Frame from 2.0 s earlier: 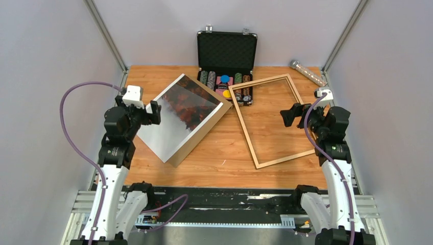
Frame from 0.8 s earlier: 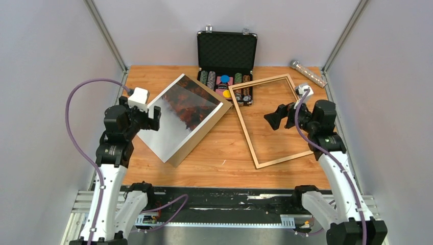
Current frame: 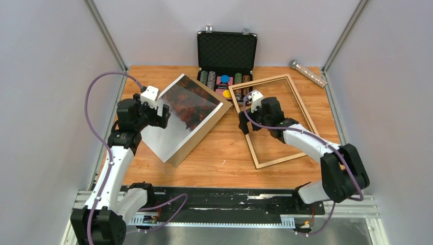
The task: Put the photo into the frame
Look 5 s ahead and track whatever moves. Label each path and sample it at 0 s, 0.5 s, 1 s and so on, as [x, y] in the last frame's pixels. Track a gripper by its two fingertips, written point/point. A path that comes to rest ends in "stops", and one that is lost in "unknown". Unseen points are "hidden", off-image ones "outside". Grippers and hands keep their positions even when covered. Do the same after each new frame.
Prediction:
wooden picture frame: [273, 120] [273, 120] [274, 119] [276, 120] [289, 128] stops
robot's right gripper: [240, 126]/[254, 118] [236, 123]/[248, 117] [240, 127]/[245, 125] [243, 124]/[246, 123] [257, 124]/[260, 125] [258, 124]/[261, 124] [253, 119]/[257, 120] [243, 115]/[257, 120] [246, 111]/[262, 114] [236, 107]/[251, 107] [221, 117]/[232, 116]

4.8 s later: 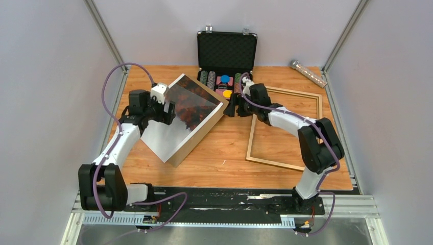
autumn foliage photo: [175, 116] [175, 116] [175, 116] [175, 116] [175, 116] [175, 116] [176, 117] [179, 120] [182, 123] [187, 125] [189, 125]
brown backing board: [183, 118] [183, 118] [183, 118] [183, 118] [183, 118] [183, 118] [184, 119] [187, 121] [192, 123] [196, 125] [198, 125]
clear plastic sheet: [179, 118] [179, 118] [179, 118] [179, 118] [179, 118] [179, 118] [181, 120] [184, 122] [188, 125] [191, 127] [193, 127]
robot's left gripper: [158, 108]/[175, 115] [154, 105]/[170, 110] [141, 113]/[157, 116] [132, 123]/[148, 126] [128, 130]/[144, 133] [130, 130]/[145, 133] [134, 134]/[148, 138] [139, 135]/[152, 141] [151, 133]/[162, 141] [159, 134]/[170, 141] [159, 127]/[170, 135]
robot's right gripper: [225, 112]/[236, 111] [217, 121]/[228, 120] [216, 126]/[226, 125] [215, 128]/[225, 127] [215, 131]/[225, 130] [214, 138]/[223, 135] [213, 138]/[222, 136] [212, 139]/[220, 137] [212, 139]/[220, 137] [217, 136]/[226, 135] [220, 133]/[229, 132]

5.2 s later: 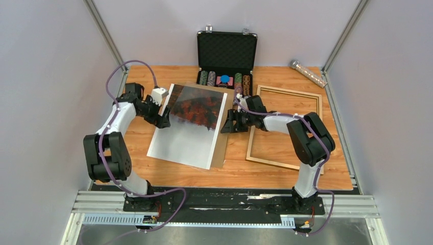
clear plastic sheet: [193, 127] [193, 128] [194, 128] [197, 128] [201, 129] [208, 130] [213, 130] [221, 127] [224, 122] [229, 111] [234, 109]
robot's left gripper: [158, 118]/[170, 125] [167, 114]/[179, 120] [170, 112]/[182, 117] [175, 113]/[186, 119] [180, 115]/[190, 121] [182, 117]/[192, 123] [185, 118]/[194, 124] [185, 116]/[194, 122] [187, 104]/[197, 109] [194, 108]/[201, 114] [206, 113]/[209, 118]
robot's right gripper: [221, 132]/[230, 132] [223, 130]/[232, 130] [222, 130]/[231, 130] [222, 129]/[231, 129] [229, 124]/[237, 126] [236, 121]/[238, 122] [234, 119]/[235, 120] [242, 114]/[242, 114] [245, 109]/[245, 109] [249, 103]/[249, 103] [253, 101]/[253, 101]

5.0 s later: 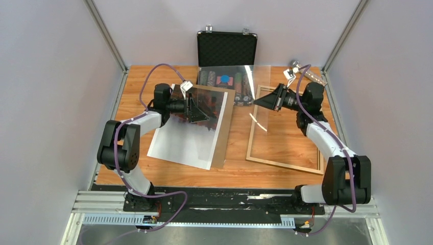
clear plastic sheet: [234, 109] [241, 111] [244, 113] [244, 114] [244, 114] [244, 114] [244, 112] [249, 111] [252, 112] [256, 113] [261, 111]
robot's left gripper: [207, 113]/[209, 118] [209, 112]/[210, 115] [216, 116]/[216, 117] [216, 111]/[217, 110] [217, 110]/[217, 110] [219, 114]/[219, 114] [220, 112]/[220, 112] [224, 107]/[224, 107] [228, 109]/[228, 109] [233, 109]/[233, 109] [238, 106]/[238, 106]
robot's right gripper: [254, 101]/[254, 101] [262, 98]/[262, 98] [265, 93]/[265, 93] [266, 91]/[266, 91] [266, 90]/[266, 91] [267, 90]/[267, 90] [268, 90]/[270, 92] [269, 97]/[277, 101] [276, 100]/[289, 104] [290, 104]/[304, 110] [304, 112]/[319, 120]

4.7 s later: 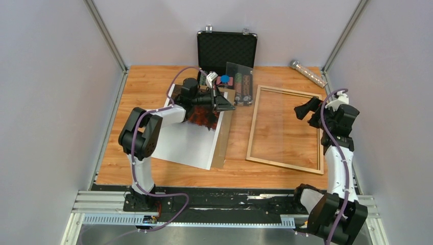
clear plastic sheet: [259, 112] [263, 110] [266, 108] [267, 108] [270, 110] [279, 116] [290, 123] [294, 128] stops
robot's left gripper: [236, 108]/[236, 108] [240, 100]/[240, 100] [242, 94]/[242, 94] [242, 94]/[242, 94] [245, 95]/[245, 95] [257, 99]/[257, 99] [272, 107]/[272, 107] [274, 110]/[274, 110] [277, 110]/[277, 110] [279, 115]/[279, 115] [280, 115]/[280, 115]
robot's right gripper: [295, 108]/[312, 115] [307, 116]/[323, 125] [314, 126]/[325, 132] [316, 133]/[318, 134] [312, 136]/[315, 137] [316, 138]/[319, 139] [326, 139]/[328, 140] [324, 137]/[334, 141] [330, 136]/[340, 142] [325, 134]/[334, 140] [322, 134]/[330, 140]

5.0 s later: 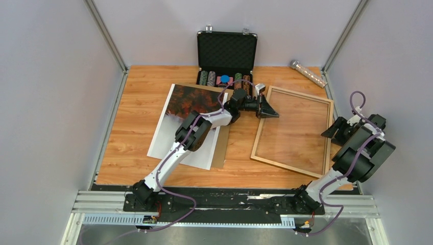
wooden picture frame: [295, 131] [295, 131] [295, 131] [294, 130] [288, 128] [283, 127] stops
clear plastic sheet: [295, 130] [295, 130] [295, 131] [294, 130] [288, 128] [282, 125] stops
robot's left gripper: [280, 115]/[280, 115] [279, 119]/[279, 119] [278, 119]/[278, 119] [273, 120]/[273, 120] [261, 115]/[261, 115] [256, 108]/[256, 108] [258, 102]/[258, 102] [260, 100]/[260, 100] [259, 99]/[259, 99] [259, 101]/[259, 101] [263, 106]/[263, 106]
robot's right gripper: [322, 134]/[330, 140] [322, 134]/[330, 140] [323, 135]/[330, 139] [326, 136]/[328, 137] [317, 133]/[319, 134] [313, 133]/[315, 134] [311, 133]/[313, 134] stops

